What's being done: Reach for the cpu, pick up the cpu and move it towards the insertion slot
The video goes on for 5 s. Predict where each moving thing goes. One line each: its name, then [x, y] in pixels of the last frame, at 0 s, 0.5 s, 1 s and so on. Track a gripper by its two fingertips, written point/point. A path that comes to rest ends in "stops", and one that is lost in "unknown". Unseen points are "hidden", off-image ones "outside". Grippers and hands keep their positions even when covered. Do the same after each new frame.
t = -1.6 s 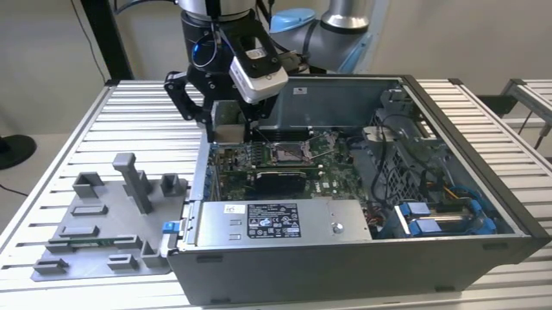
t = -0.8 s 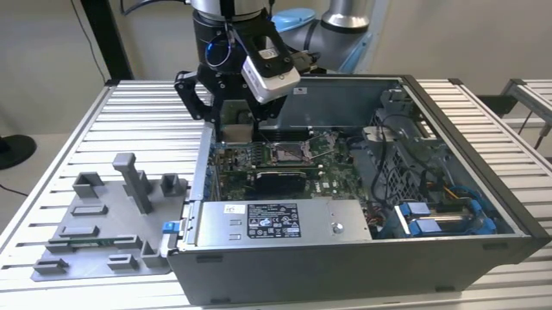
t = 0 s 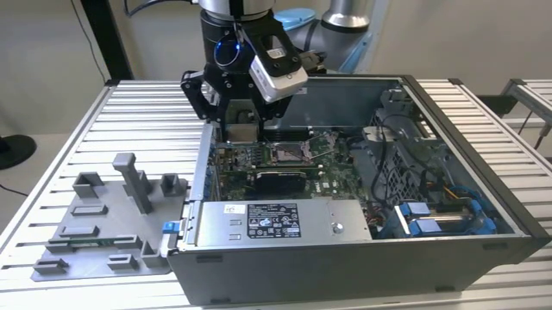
square metal cpu: [242, 133] [249, 132] [256, 132] [263, 132] [270, 132] [277, 131] [283, 131] [290, 131] [296, 131] [302, 131] [305, 130]
gripper: [243, 140]/[243, 140] [247, 139]/[247, 139] [254, 139]/[254, 139] [261, 139]/[261, 139] [268, 139]/[268, 139] [276, 138]/[276, 138] [282, 138]/[282, 138] [288, 138]/[288, 138] [294, 138]/[294, 138] [300, 138]/[300, 138] [304, 137]/[304, 137]

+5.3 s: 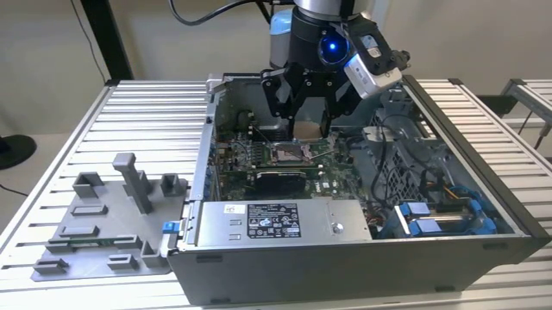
square metal cpu: [307, 130] [306, 128] [306, 126] [305, 124] [303, 119] [302, 112] [300, 107] [298, 100] [296, 94] stops
gripper: [305, 137]/[305, 137] [305, 137]/[305, 137] [305, 136]/[305, 136] [304, 132]/[304, 132] [302, 126]/[302, 126] [300, 119]/[300, 119] [298, 112]/[298, 112] [297, 106]/[297, 106] [295, 100]/[295, 100] [294, 95]/[294, 95] [295, 92]/[295, 92]

